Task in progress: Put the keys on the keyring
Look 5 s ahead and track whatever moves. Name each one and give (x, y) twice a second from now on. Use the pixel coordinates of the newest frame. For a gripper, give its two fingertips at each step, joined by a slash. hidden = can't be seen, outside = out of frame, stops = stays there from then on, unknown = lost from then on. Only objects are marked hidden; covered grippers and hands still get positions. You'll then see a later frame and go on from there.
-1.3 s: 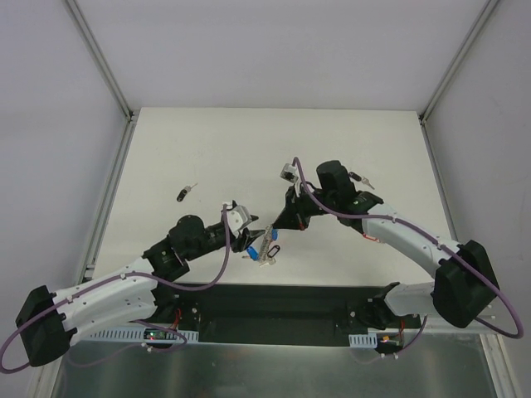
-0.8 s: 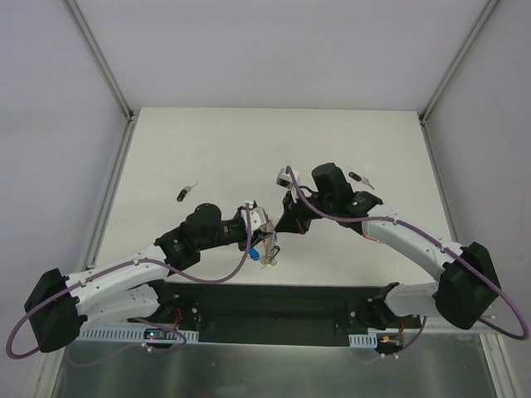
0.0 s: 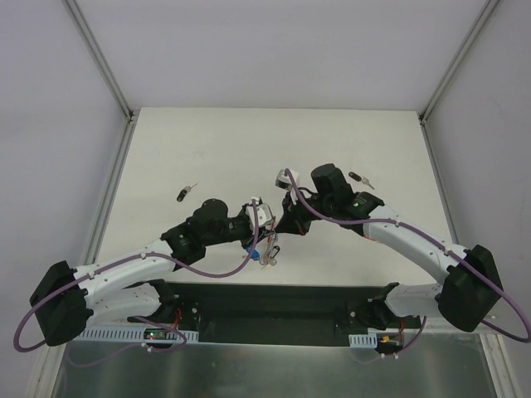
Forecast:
robot's left gripper: (272, 222)/(275, 230) (273, 225)/(275, 229) (272, 224)/(272, 225) (266, 222)/(267, 223) (266, 223)/(266, 223) (259, 216)/(265, 228) (266, 216)/(272, 230) (269, 219)/(274, 232) (273, 226)/(273, 227) (270, 223)/(270, 224) (266, 221)/(266, 222)

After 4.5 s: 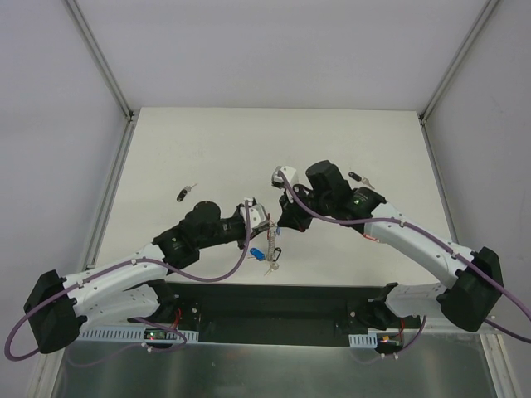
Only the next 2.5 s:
red-handled metal keyring with tagged keys: (270, 245) (268, 243) (263, 229) (258, 212) (252, 195) (252, 195)
key with blue tag: (278, 230) (272, 231) (264, 219) (255, 202) (247, 186) (246, 186)
robot's left gripper: (270, 223)/(270, 224) (266, 222)/(267, 222) (254, 183)/(255, 183) (229, 143)/(252, 149) (153, 145)/(187, 142) (126, 170)/(164, 170)
robot's right gripper: (279, 223)/(279, 223) (282, 226)/(282, 226) (301, 216)/(322, 204) (349, 196)/(381, 195) (399, 195)/(436, 204) (408, 197)/(447, 206)

